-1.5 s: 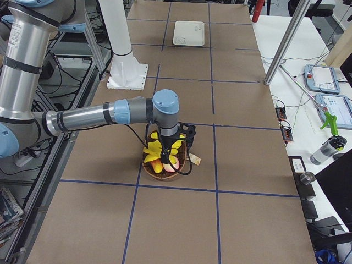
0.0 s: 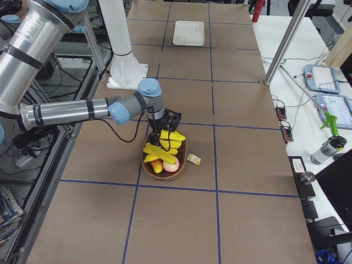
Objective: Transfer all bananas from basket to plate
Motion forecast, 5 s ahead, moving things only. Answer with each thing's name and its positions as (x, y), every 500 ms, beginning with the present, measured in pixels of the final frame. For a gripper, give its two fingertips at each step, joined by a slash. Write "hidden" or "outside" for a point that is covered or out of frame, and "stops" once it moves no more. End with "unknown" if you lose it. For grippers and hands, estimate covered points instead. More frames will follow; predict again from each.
yellow banana: (160, 153) (160, 153) (160, 153) (159, 149) (156, 141) (156, 131) (170, 111) (184, 92) (187, 77) (186, 64) (184, 58)
robot's left gripper: outside/(188, 3) outside/(188, 3) outside/(188, 3) outside/(188, 3) outside/(188, 3) outside/(189, 2) outside/(194, 1) outside/(200, 1) (205, 9)/(201, 12) (204, 24)/(203, 26) (197, 39)/(198, 39)
robot's right gripper: (165, 131)/(158, 145) (159, 140)/(153, 153) (154, 147)/(148, 159) (152, 149)/(147, 159) (151, 144)/(148, 150) (145, 126)/(142, 132) (161, 105)/(159, 111) (175, 88)/(174, 94) (179, 71)/(177, 77) (178, 60)/(177, 66) (176, 54)/(175, 60)

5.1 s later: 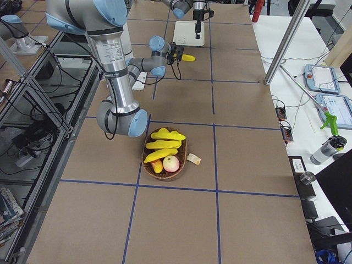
yellow banana: (184, 57) (184, 54) (185, 51) (185, 51) (186, 50) (191, 47) (196, 43) (193, 32) (193, 25) (193, 18) (191, 19)
robot's left gripper: (196, 40)/(198, 41) (189, 51)/(190, 51) (185, 54)/(186, 54) (185, 55)/(185, 56) (186, 54)/(187, 55) (191, 52)/(191, 52) (197, 47)/(198, 47) (194, 36)/(195, 38) (191, 22)/(192, 24) (195, 20)/(196, 21) (193, 21)/(194, 22)
robot's right gripper: (176, 54)/(175, 59) (177, 50)/(176, 56) (176, 49)/(176, 55) (176, 49)/(175, 55) (176, 47)/(175, 54) (178, 42)/(176, 56) (179, 50)/(176, 63) (182, 61)/(178, 71) (181, 70)/(178, 80) (184, 84)/(183, 95) (182, 96)/(183, 108)

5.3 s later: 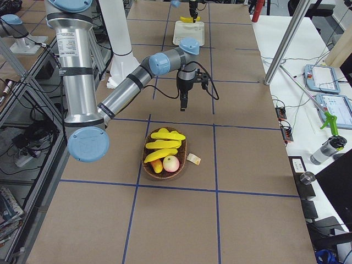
yellow banana: (168, 136) (168, 136) (168, 136) (168, 136) (168, 136) (168, 136) (168, 136) (168, 136) (168, 136) (169, 135) (175, 123)
robot's right gripper: (182, 98)/(183, 111) (182, 99)/(183, 111) (182, 99)/(183, 111) (182, 99)/(183, 111) (179, 102)/(179, 115) (172, 113)/(170, 126) (166, 116)/(161, 128) (162, 124)/(157, 135) (160, 128)/(155, 138) (161, 131)/(157, 139) (161, 128)/(159, 133)

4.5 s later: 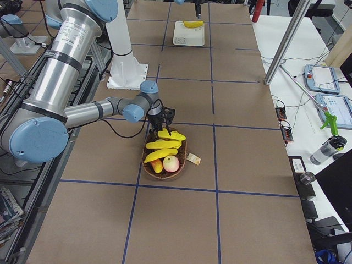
yellow banana: (169, 135) (175, 123) (180, 110) (185, 97) (186, 83) (188, 69) (188, 62) (188, 59) (189, 58) (191, 56) (193, 51)
robot's left gripper: (197, 18)/(199, 20) (197, 18)/(199, 20) (197, 18)/(199, 20) (202, 20)/(203, 22) (204, 33)/(205, 34) (199, 45)/(201, 44) (192, 57)/(194, 56) (188, 62)/(189, 62) (188, 64)/(188, 63) (189, 62)/(190, 62) (196, 57)/(197, 57)
robot's right gripper: (161, 131)/(157, 139) (161, 128)/(159, 133) (166, 113)/(164, 118) (176, 94)/(174, 99) (177, 76)/(175, 81) (178, 65)/(178, 70) (180, 58)/(179, 63) (179, 57)/(179, 62) (179, 56)/(178, 61) (180, 52)/(179, 63) (183, 52)/(181, 65)

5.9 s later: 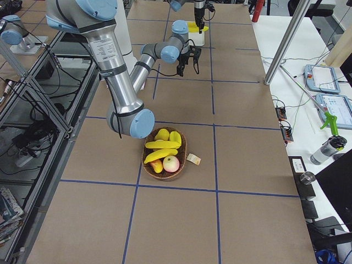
robot's left gripper: (199, 33)/(200, 35) (198, 21)/(201, 23) (198, 23)/(201, 24) (198, 25)/(200, 26) (197, 25)/(201, 27) (196, 22)/(201, 25) stops
robot's right gripper: (186, 65)/(182, 76) (184, 71)/(181, 81) (185, 75)/(181, 85) (185, 75)/(181, 85) (184, 75)/(181, 85) (181, 80)/(178, 90) (173, 88)/(171, 99) (167, 106)/(165, 118) (160, 125)/(158, 139) (159, 133)/(157, 147) (158, 137)/(156, 149)

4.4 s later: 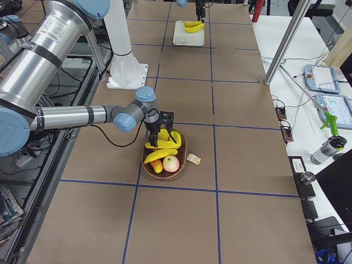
yellow banana: (163, 145) (163, 144) (163, 143) (165, 141) (172, 128) (178, 115) (183, 97) (188, 78) (189, 67) (189, 61) (189, 60)
robot's left gripper: (199, 22)/(202, 24) (198, 22)/(202, 24) (198, 22)/(202, 24) (198, 23)/(202, 24) (198, 23)/(201, 25) (200, 26)/(202, 28) (200, 34)/(201, 35) (199, 42)/(198, 42) (198, 47)/(198, 47) (193, 57)/(193, 57) (190, 62)/(191, 62)
robot's right gripper: (159, 132)/(157, 146) (158, 135)/(156, 148) (157, 139)/(155, 150) (157, 139)/(157, 145) (161, 128)/(160, 134) (173, 111)/(171, 117) (180, 90)/(179, 96) (182, 74)/(181, 79) (182, 63)/(181, 68) (183, 58)/(182, 63) (183, 57)/(182, 62)

